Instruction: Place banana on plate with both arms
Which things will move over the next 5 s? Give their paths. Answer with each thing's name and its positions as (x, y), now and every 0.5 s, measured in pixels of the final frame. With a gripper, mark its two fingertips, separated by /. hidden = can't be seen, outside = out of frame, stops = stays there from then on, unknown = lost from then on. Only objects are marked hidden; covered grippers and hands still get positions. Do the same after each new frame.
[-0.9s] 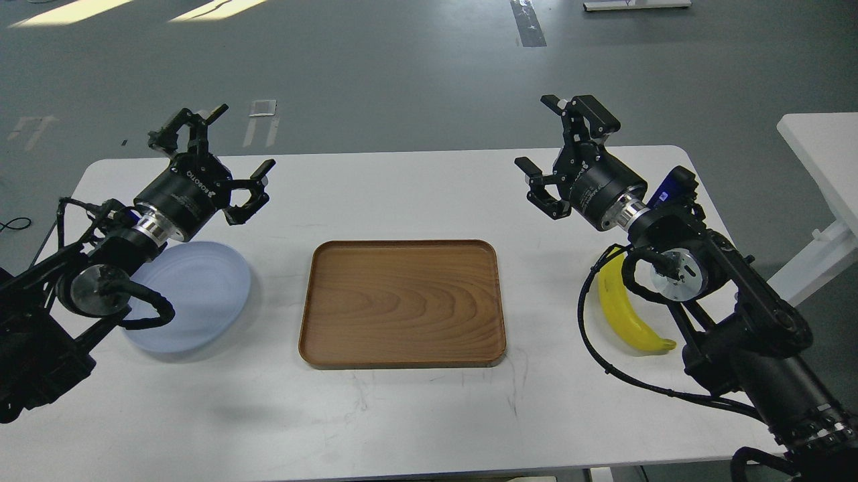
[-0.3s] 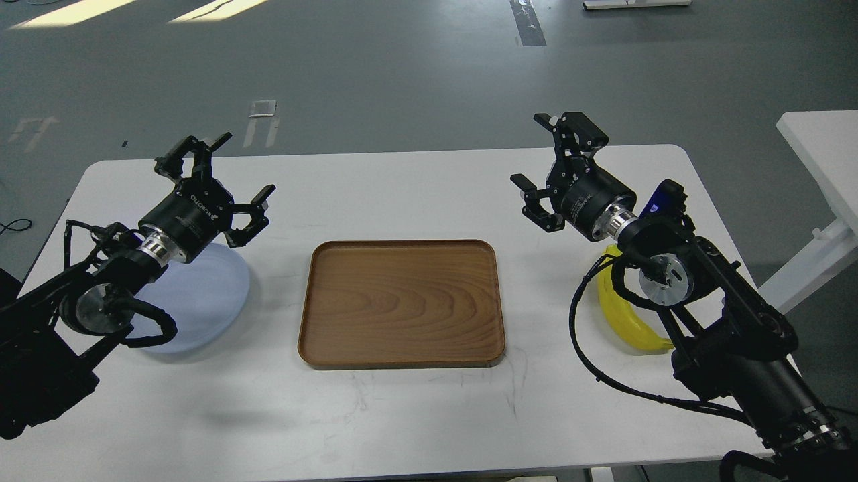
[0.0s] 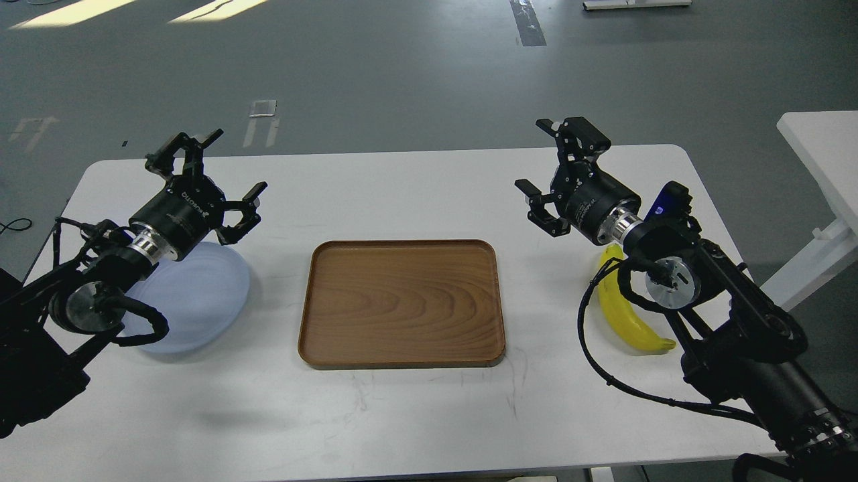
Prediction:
light blue plate: (184, 299) (184, 299) (184, 299) (184, 299) (184, 299) (184, 299) (184, 299) (182, 288) (178, 261) (241, 229) (393, 269)
robot's left gripper: (214, 129)/(258, 176) (214, 130)/(258, 177) (205, 130)/(251, 176) (211, 119)/(256, 167) (240, 118)/(213, 131) (151, 249)/(104, 250) (141, 280)/(96, 287) (115, 304)/(112, 305) (90, 285)/(90, 285) (205, 197)/(205, 197) (370, 232)/(370, 232)
robot's right gripper: (541, 123)/(519, 178) (548, 131)/(532, 186) (544, 130)/(528, 186) (538, 125)/(519, 181) (546, 113)/(523, 169) (554, 109)/(529, 165) (554, 115)/(529, 171) (553, 116)/(527, 172) (552, 117)/(527, 172) (550, 112)/(524, 168) (563, 111)/(535, 166)

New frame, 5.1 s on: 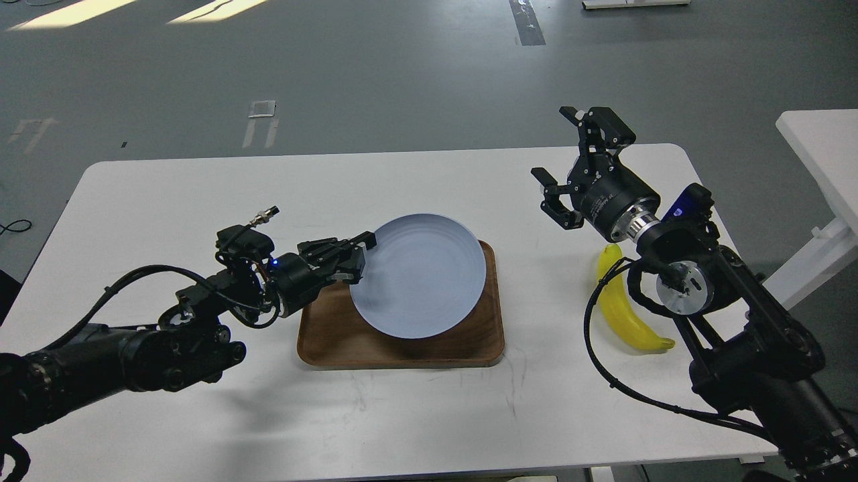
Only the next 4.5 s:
light blue plate: (418, 276) (415, 285) (417, 293) stops
yellow banana: (623, 305) (623, 305) (623, 305) (623, 305) (623, 305) (624, 304) (616, 288) (581, 235) (431, 271) (424, 270)
robot's left gripper: (374, 235)/(374, 235) (372, 244)/(372, 244) (388, 237)/(352, 235) (283, 76)/(290, 123) (232, 68)/(258, 124) (216, 74)/(243, 130) (218, 80)/(243, 135) (222, 82)/(247, 137) (215, 80)/(240, 135) (212, 80)/(237, 135)
robot's right gripper: (565, 110)/(536, 166) (565, 112)/(536, 168) (568, 111)/(539, 167) (615, 142)/(634, 181) (618, 256)/(666, 247) (597, 298)/(628, 293) (614, 305)/(614, 305) (560, 238)/(560, 238) (426, 281)/(426, 281) (407, 297)/(443, 276)

